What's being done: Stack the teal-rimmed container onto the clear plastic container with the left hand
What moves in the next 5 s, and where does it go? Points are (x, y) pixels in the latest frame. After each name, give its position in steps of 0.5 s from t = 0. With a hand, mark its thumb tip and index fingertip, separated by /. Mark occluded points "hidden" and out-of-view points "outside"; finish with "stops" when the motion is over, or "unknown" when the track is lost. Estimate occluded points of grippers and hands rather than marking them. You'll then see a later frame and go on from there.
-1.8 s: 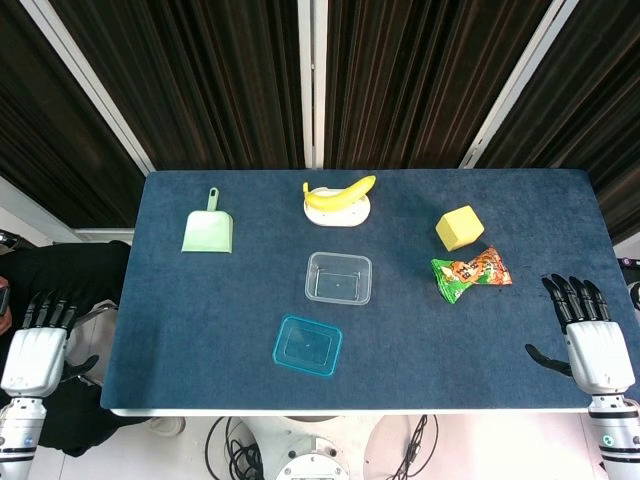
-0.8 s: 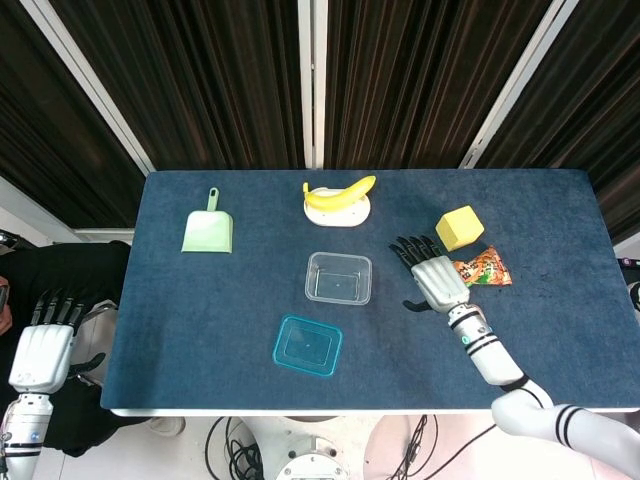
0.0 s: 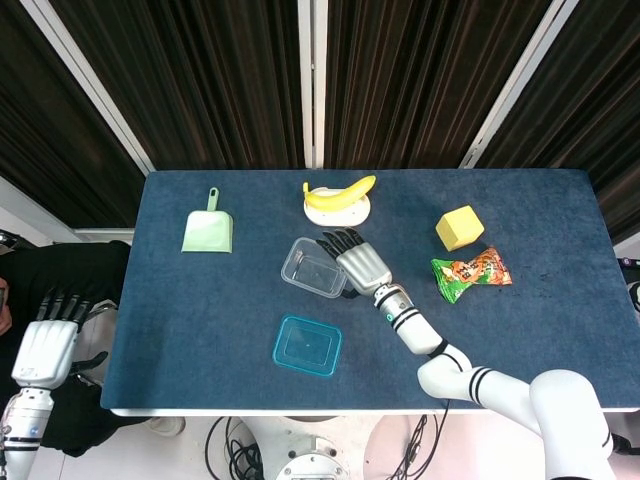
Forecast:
teal-rimmed container: (307, 346) (307, 346) (307, 346) (307, 346) (307, 346) (311, 347) (301, 330) (290, 290) (309, 269) (324, 269) (321, 268)
left robot hand: (107, 353)/(91, 297) (180, 353)/(201, 293) (234, 362)/(270, 304) (265, 373)/(305, 317) (269, 370)/(306, 316) (272, 367)/(308, 315) (263, 349)/(296, 297) (253, 308)/(286, 256) (271, 281)/(309, 234) (286, 278)/(327, 235) (284, 278)/(323, 235)
right robot hand: (342, 293)/(316, 241) (417, 290)/(409, 230) (504, 300)/(516, 232) (516, 314)/(531, 248) (520, 316)/(538, 251) (522, 317)/(541, 251) (521, 316)/(540, 251) (523, 317)/(542, 251) (529, 320)/(552, 253) (532, 321)/(558, 255) (534, 321)/(560, 255)

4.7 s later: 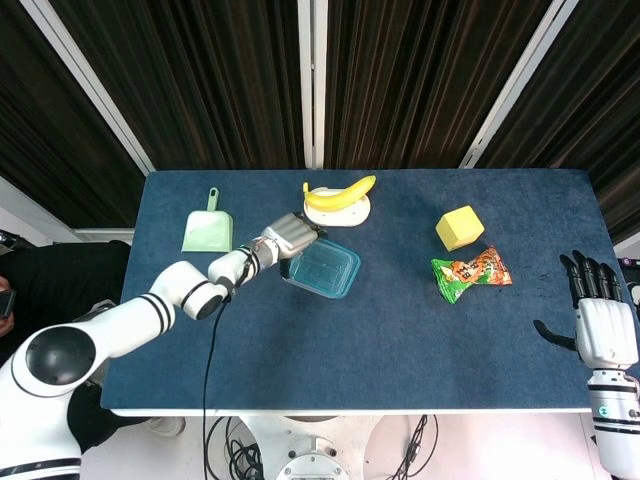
left robot hand: (286, 277)/(326, 234) (282, 278)/(321, 235) (279, 278)/(318, 236) (280, 274)/(316, 233) (277, 279)/(314, 232) (279, 286)/(313, 241) (279, 290)/(312, 246) (282, 297)/(315, 253) (282, 316)/(318, 276) (286, 318)/(322, 279) (290, 319)/(326, 280)

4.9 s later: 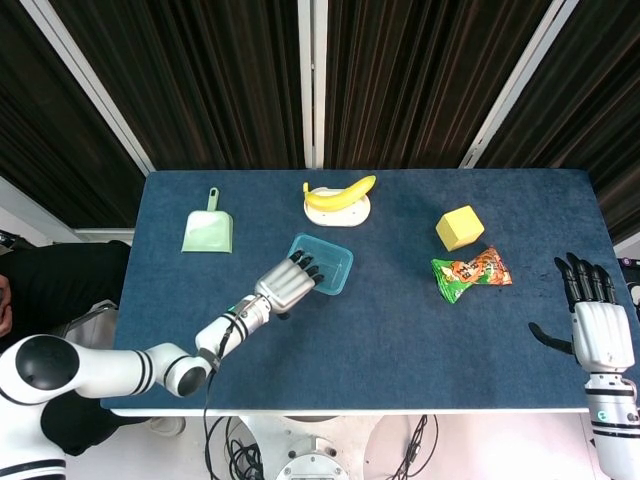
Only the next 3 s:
left robot hand: (288, 317)/(324, 278) (296, 325)/(335, 287) (297, 323)/(336, 288) (294, 317)/(329, 278) (285, 312)/(317, 269) (270, 313)/(299, 270) (261, 302)/(283, 254)

